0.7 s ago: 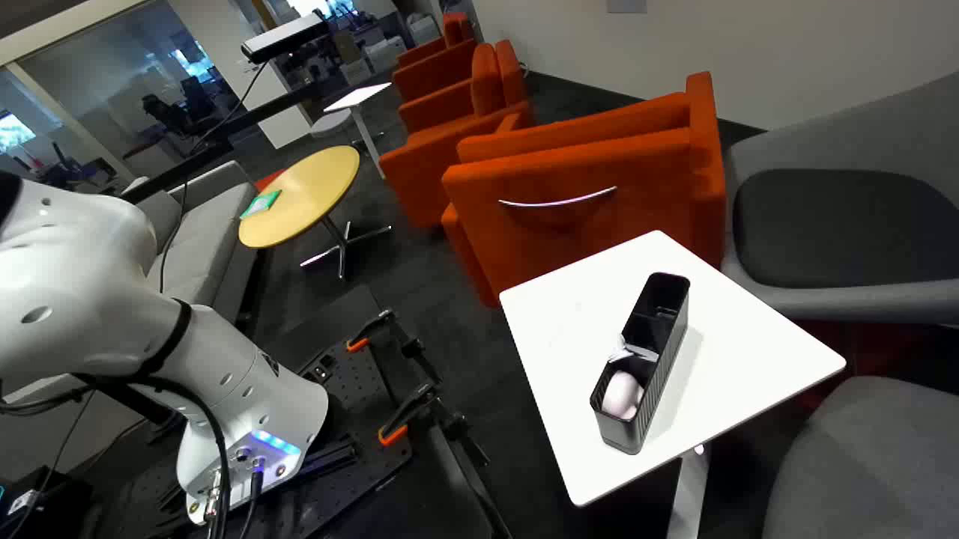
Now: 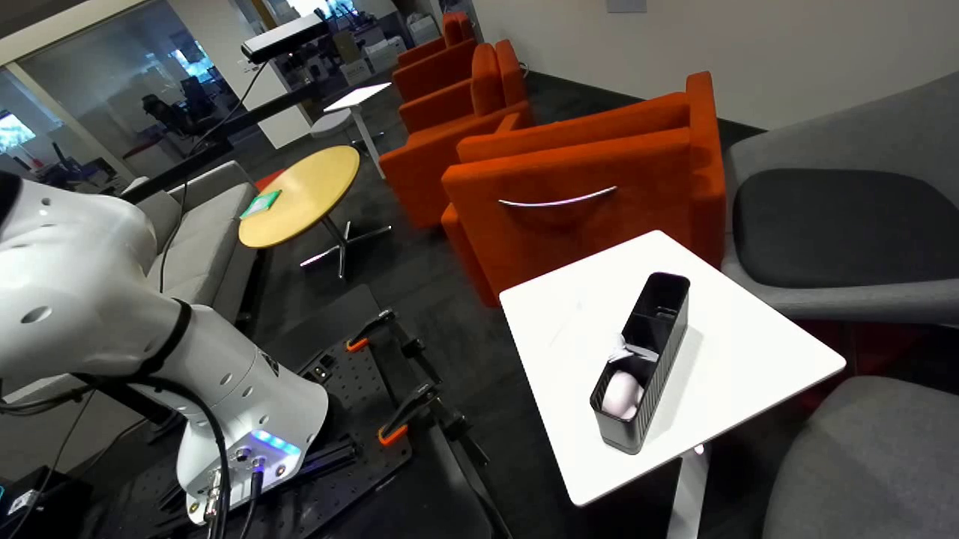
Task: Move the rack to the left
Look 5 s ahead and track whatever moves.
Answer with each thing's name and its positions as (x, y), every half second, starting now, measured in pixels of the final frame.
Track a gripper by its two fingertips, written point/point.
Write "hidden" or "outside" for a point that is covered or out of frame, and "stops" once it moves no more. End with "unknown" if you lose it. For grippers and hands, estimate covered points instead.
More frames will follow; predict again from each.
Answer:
gripper: outside/(412, 12) outside/(420, 15) (535, 48)/(515, 55) (616, 155)/(585, 142) (640, 157)/(597, 154) (677, 239)/(613, 228) (693, 301)/(623, 281) (701, 309)/(629, 291) (712, 341)/(643, 321) (721, 358)/(653, 337) (718, 361)/(665, 347)

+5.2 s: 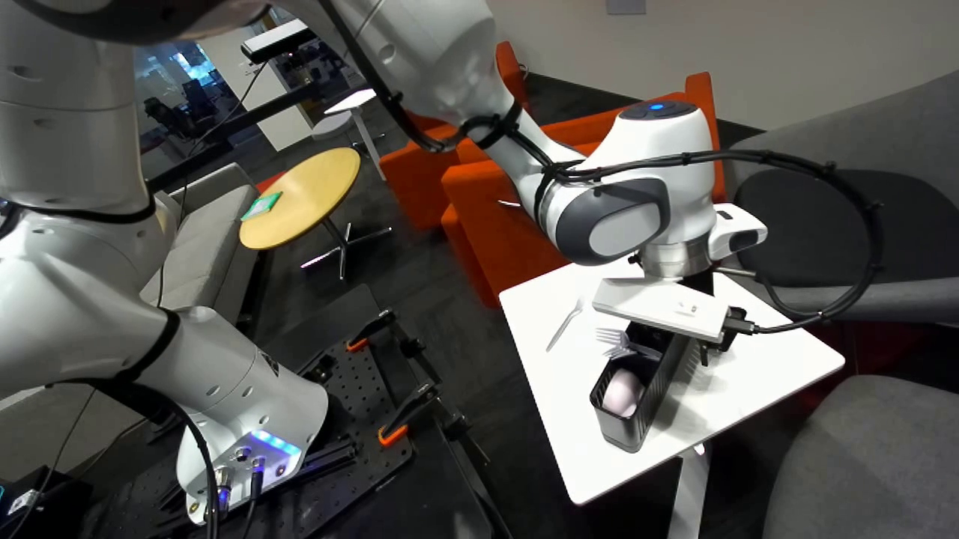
black ribbed cutlery rack: (644, 364) (654, 368) (671, 359) (669, 335) (665, 309) (654, 292) (642, 290) stops
gripper: (709, 361)/(671, 351) (692, 356)/(688, 355) (699, 336)/(694, 336) (690, 293)/(686, 294) (680, 264)/(677, 265) (660, 260)/(657, 262) (645, 266)/(643, 267) (644, 267)/(642, 269) (648, 264)/(636, 272) (655, 240)/(622, 262) (632, 198)/(590, 226)

